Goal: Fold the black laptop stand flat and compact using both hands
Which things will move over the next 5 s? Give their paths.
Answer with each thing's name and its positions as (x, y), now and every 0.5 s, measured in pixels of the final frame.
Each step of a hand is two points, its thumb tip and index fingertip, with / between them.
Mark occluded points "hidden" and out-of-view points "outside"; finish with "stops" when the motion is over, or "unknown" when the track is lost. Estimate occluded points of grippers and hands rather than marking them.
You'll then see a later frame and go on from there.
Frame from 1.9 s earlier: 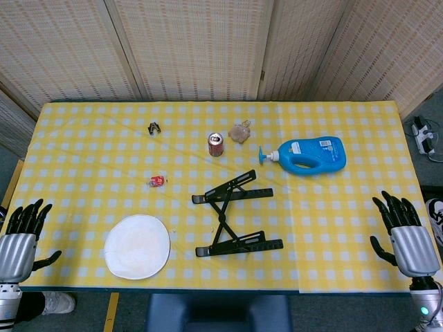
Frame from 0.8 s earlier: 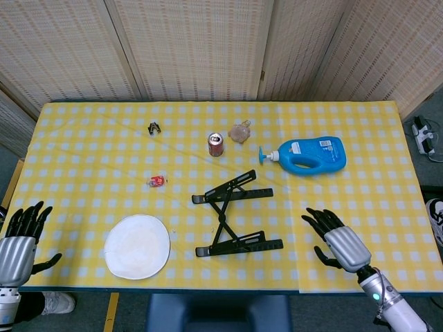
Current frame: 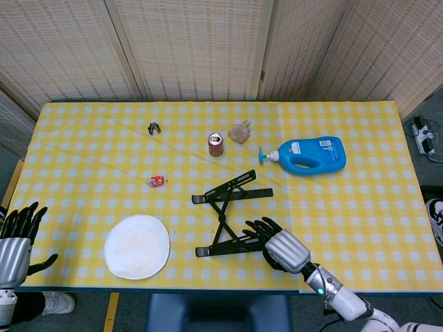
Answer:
left robot hand: (57, 255)/(46, 208) (56, 257)/(45, 210) (57, 258)/(45, 211) (58, 259)/(47, 212) (59, 260)/(49, 213) (60, 261)/(50, 214) stops
right robot hand: (264, 250)/(243, 232) (235, 254)/(218, 237) (232, 255)/(212, 238) (233, 257)/(211, 240) (235, 260)/(211, 247) (233, 261)/(208, 251) (221, 262)/(198, 249) (219, 261)/(198, 249) (235, 238)/(214, 218) (229, 218)/(212, 201) (221, 209)/(205, 194)

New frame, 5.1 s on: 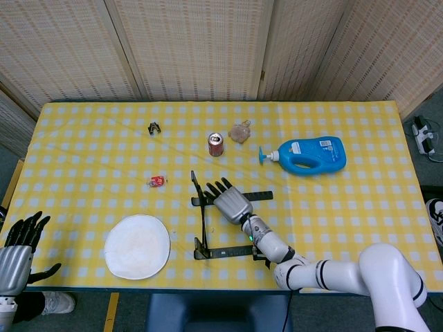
left robot hand: (60, 264)/(49, 217) (60, 264)/(48, 217) (60, 264)/(49, 217) (63, 264)/(52, 216) (64, 264)/(54, 216) (62, 265)/(51, 216) (62, 265)/(52, 216) (65, 264)/(55, 216) (74, 257)/(68, 209) (96, 243)/(101, 195) (105, 248)/(110, 199)
right robot hand: (219, 208)/(204, 193) (213, 212)/(197, 196) (221, 223)/(200, 203) (228, 245)/(198, 224) (222, 263)/(187, 247) (212, 265)/(176, 252) (211, 266)/(175, 253) (224, 259)/(191, 241) (255, 251)/(221, 226) (258, 251)/(230, 230) (259, 224)/(237, 203)

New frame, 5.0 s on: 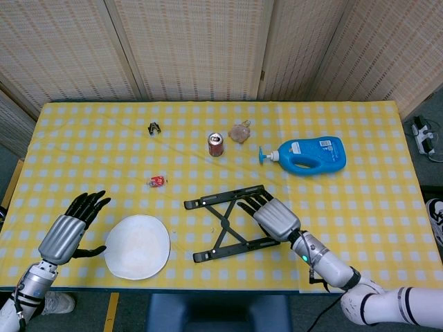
black laptop stand: (229, 223) (229, 223) (229, 223) (224, 239) (224, 239) (224, 239) (224, 239) (219, 237) (209, 230) (205, 228) (205, 228)
white plate: (137, 247) (137, 247) (137, 247) (137, 248) (137, 248) (137, 248) (137, 248) (136, 249) (132, 250) (129, 252) (129, 252)
left robot hand: (105, 248)/(110, 199) (96, 256)/(96, 207) (93, 258)/(91, 209) (92, 259)/(90, 210) (93, 256)/(93, 207) (120, 243)/(130, 195) (136, 236)/(149, 189) (135, 237)/(149, 190) (134, 235)/(146, 188) (136, 220)/(145, 185) (149, 203)/(152, 187)
right robot hand: (259, 224)/(237, 203) (248, 204)/(233, 185) (239, 207)/(226, 191) (227, 222)/(212, 207) (235, 220)/(215, 199) (257, 245)/(236, 223) (264, 253)/(246, 233) (256, 247)/(238, 227) (246, 235)/(228, 214) (243, 232)/(228, 216) (242, 238)/(235, 230)

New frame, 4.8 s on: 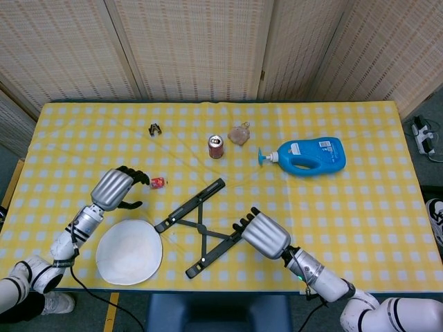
black laptop stand: (205, 228) (205, 228) (205, 228) (206, 228) (206, 228) (206, 228) (207, 229) (206, 230) (204, 234) (204, 237) (203, 239)
white plate: (129, 252) (129, 252) (129, 252) (129, 252) (129, 252) (129, 252) (129, 253) (127, 256) (123, 263) (125, 260) (127, 258)
left robot hand: (142, 203)/(148, 183) (161, 202)/(157, 194) (166, 207)/(165, 200) (172, 211)/(169, 204) (173, 212)/(171, 205) (174, 211)/(173, 203) (175, 211)/(174, 204) (176, 214)/(176, 207) (179, 220)/(178, 212) (183, 226)/(184, 218) (183, 225)/(186, 215)
right robot hand: (243, 237)/(234, 227) (241, 239)/(237, 234) (239, 239)/(235, 234) (236, 240)/(232, 234) (234, 241)/(230, 234) (232, 240)/(228, 233) (232, 239)/(227, 231) (231, 239)/(226, 229) (226, 240)/(221, 228) (220, 240)/(214, 227) (216, 240)/(208, 229)

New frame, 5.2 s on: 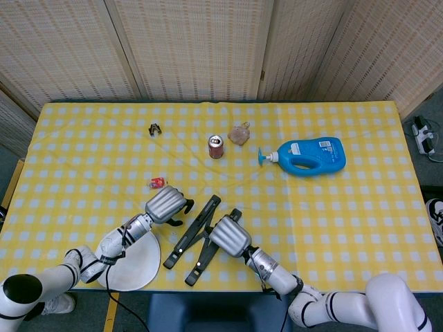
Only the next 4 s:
left robot hand: (182, 223)/(186, 212) (163, 210)/(172, 188) (154, 207)/(163, 183) (152, 207)/(161, 183) (149, 209)/(158, 184) (148, 211)/(157, 184) (148, 210)/(158, 182) (140, 205)/(148, 171) (128, 198)/(132, 160)
right robot hand: (215, 241)/(205, 230) (215, 241)/(200, 229) (209, 248)/(191, 232) (209, 248)/(186, 230) (206, 246)/(183, 225) (204, 241)/(183, 222) (206, 239)/(186, 221) (217, 232)/(193, 210) (230, 222)/(205, 196)

